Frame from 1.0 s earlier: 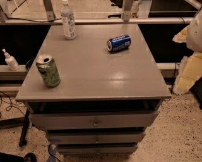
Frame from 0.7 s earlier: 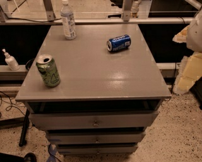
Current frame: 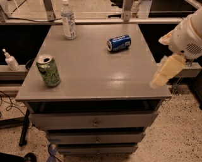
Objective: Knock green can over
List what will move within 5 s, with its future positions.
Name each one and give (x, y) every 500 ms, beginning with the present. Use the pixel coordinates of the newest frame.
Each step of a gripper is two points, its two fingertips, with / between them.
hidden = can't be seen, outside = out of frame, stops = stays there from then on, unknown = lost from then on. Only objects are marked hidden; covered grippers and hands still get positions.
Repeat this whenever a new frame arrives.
green can: (48, 71) (48, 71) (48, 71) (48, 71) (48, 71) (48, 71) (48, 71) (48, 71) (48, 71) (50, 68) (53, 64)
robot gripper: (152, 86)/(159, 40) (127, 80)/(143, 42) (117, 76)/(137, 40) (111, 75)/(130, 39) (86, 81)/(105, 44) (59, 90)/(78, 50) (46, 94)/(66, 55) (39, 92)/(61, 57) (35, 84)/(57, 58) (36, 74)/(52, 59) (41, 68)/(55, 54)

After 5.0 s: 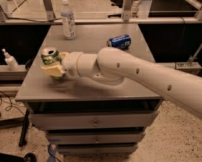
green can: (53, 64) (59, 51) (59, 44) (76, 54) (88, 60) (95, 62) (96, 65) (97, 68) (99, 72) stops
robot gripper: (41, 68)/(55, 54) (49, 58)/(61, 42) (51, 53)/(59, 35) (72, 65)/(76, 47) (87, 71)/(88, 53) (94, 73)/(94, 54) (95, 76)/(94, 50) (96, 79)/(94, 45) (94, 78)/(90, 40) (95, 76)/(93, 36) (96, 74)/(96, 33)

